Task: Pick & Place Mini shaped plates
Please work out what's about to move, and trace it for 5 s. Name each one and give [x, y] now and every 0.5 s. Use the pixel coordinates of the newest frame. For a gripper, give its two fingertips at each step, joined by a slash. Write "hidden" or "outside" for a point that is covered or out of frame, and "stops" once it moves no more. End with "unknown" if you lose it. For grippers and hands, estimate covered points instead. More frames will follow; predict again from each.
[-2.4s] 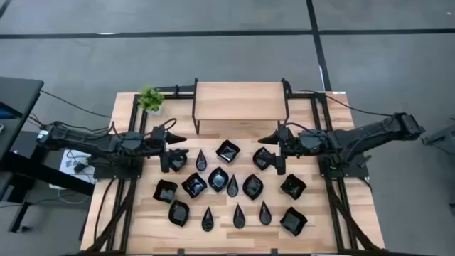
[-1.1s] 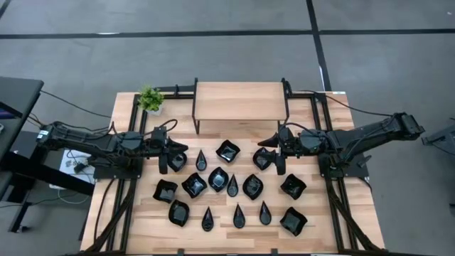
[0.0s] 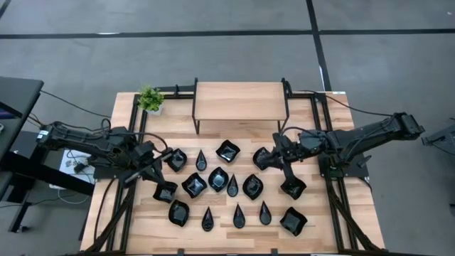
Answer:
robot's left gripper: [165, 183]/[165, 183] [186, 163]/[186, 163] stops
robot's right gripper: [259, 166]/[259, 165] [261, 175]/[261, 175] [249, 176]/[249, 176] [236, 177]/[237, 175] [232, 181]/[233, 178] [231, 180]/[232, 177] [229, 183]/[232, 176] [231, 182]/[233, 175] stops

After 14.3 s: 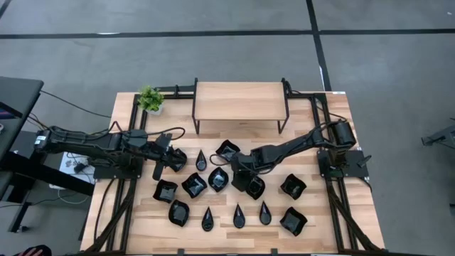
black teardrop mini plate: hidden hidden hidden hidden [237, 168] [245, 139] [252, 117] [264, 98] stops
robot's right gripper: [238, 179]/[241, 175] [238, 181]/[239, 179] [238, 180]/[238, 180] [239, 177]/[239, 177] [238, 166]/[238, 166] [246, 138]/[246, 138] [255, 114]/[255, 114] [270, 94]/[270, 94] [268, 99]/[268, 99] stops

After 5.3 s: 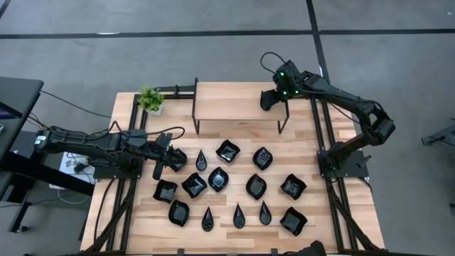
robot's left gripper: [187, 160]/[187, 161] [187, 160]/[187, 161] [187, 160]/[187, 161] [187, 160]/[187, 161] [187, 161]/[187, 162] [191, 163]/[191, 163] [197, 171]/[197, 171] [197, 176]/[197, 177] stops
robot's right gripper: [267, 98]/[268, 98] [267, 98]/[268, 98] [269, 94]/[271, 94] [268, 111]/[269, 110] [264, 146]/[265, 146] [269, 186]/[269, 186] [271, 207]/[271, 206] [266, 209]/[267, 206] [268, 212]/[270, 207] stops

